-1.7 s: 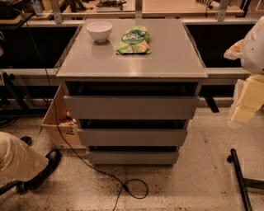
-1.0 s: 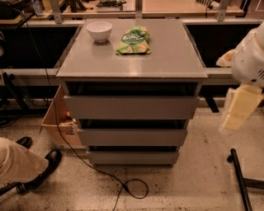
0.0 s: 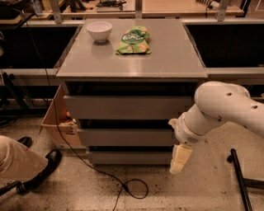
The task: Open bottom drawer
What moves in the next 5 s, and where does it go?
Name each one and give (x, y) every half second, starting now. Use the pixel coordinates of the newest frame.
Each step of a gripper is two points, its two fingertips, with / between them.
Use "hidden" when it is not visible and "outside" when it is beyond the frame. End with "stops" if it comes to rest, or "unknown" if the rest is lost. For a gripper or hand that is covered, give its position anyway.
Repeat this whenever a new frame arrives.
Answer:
robot gripper: (169, 122)/(172, 172) (169, 123)/(172, 174) (163, 130)/(165, 178) (154, 139)/(155, 183) (150, 149)/(150, 189) (148, 155)/(148, 193) (151, 158)/(148, 194) (153, 161)/(148, 194) (154, 157)/(146, 189) (154, 152)/(146, 182) (154, 148)/(145, 177)

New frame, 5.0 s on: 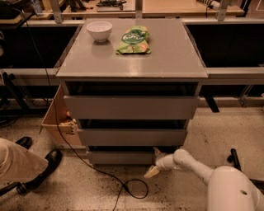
grey drawer: (132, 156) (132, 156) (132, 157) (132, 163) (133, 167) (133, 170) (133, 173) (133, 174) (133, 176) stops
robot gripper: (154, 148)/(145, 177) (151, 148)/(143, 173) (149, 150)/(143, 169) (145, 165)/(141, 180) (141, 173)/(140, 190) (138, 178)/(139, 200) (134, 183)/(137, 209) (135, 186)/(135, 205) (135, 191)/(135, 198) (137, 191)/(137, 195) (140, 184)/(141, 187)

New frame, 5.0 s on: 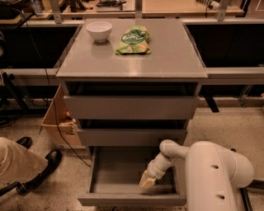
robot gripper: (140, 184)/(141, 187) (144, 182)/(145, 185) (145, 185)/(146, 188) (145, 188)/(145, 191) (145, 188)/(145, 191) (144, 190)/(145, 192) (144, 192)/(144, 195) (145, 195)/(145, 198) (145, 197)/(146, 200) (145, 200)/(146, 202) (144, 205)/(145, 207)

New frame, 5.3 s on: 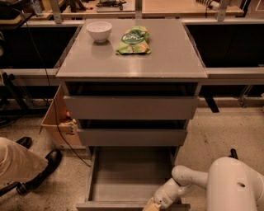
robot gripper: (143, 209)/(145, 209) (143, 208)/(144, 209) (142, 203)/(143, 206) (141, 198)/(142, 201) (141, 198)/(141, 201) (134, 195)/(135, 198) (131, 190)/(132, 193) (129, 191)/(129, 194) (126, 196)/(127, 199) (126, 197)/(127, 201) (127, 200)/(128, 203)

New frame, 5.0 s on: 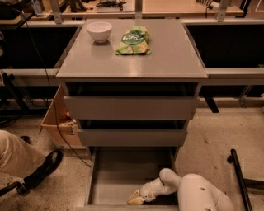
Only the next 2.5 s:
robot gripper: (127, 200)/(128, 203) (131, 202)/(131, 205) (132, 205)/(133, 207) (133, 208)/(134, 209) (136, 208)/(137, 209) (139, 194)/(140, 198)

